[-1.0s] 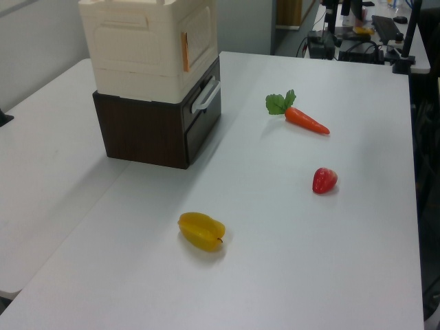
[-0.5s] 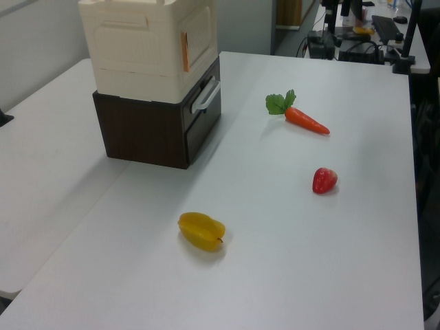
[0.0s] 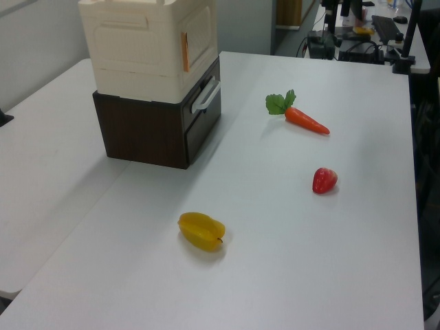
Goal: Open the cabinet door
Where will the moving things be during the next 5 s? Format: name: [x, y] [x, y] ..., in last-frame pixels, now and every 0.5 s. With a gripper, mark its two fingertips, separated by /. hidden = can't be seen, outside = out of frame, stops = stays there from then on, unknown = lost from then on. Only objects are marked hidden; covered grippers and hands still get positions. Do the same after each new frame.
gripper: [344, 17]/[330, 25] [344, 18]/[329, 25] [342, 19]/[329, 26] [334, 25]/[324, 29] [328, 32]/[319, 35] [291, 26]/[282, 31] [257, 23]/[245, 28] [235, 29]/[223, 35] [220, 37]/[207, 44] [209, 37]/[197, 43] [202, 40]/[194, 44]

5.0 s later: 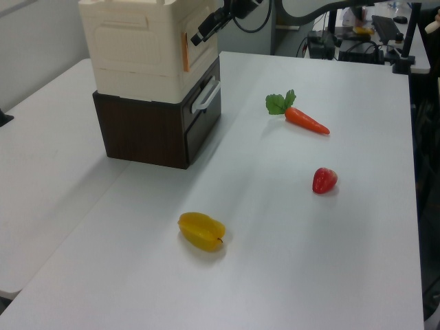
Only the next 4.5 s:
cream cabinet door with orange handle: [197, 39] [197, 39] [197, 39] [197, 39] [197, 39] [202, 39] [212, 40] [222, 39] [228, 37] [231, 37]
gripper: [202, 40]/[194, 44] [196, 41]/[187, 45] [192, 42]/[184, 46] [187, 44]/[185, 45] [188, 45]/[185, 46] [203, 49]/[200, 50] [225, 56]/[224, 57] [274, 47]/[261, 56] [305, 35]/[289, 45] [314, 41]/[300, 54]

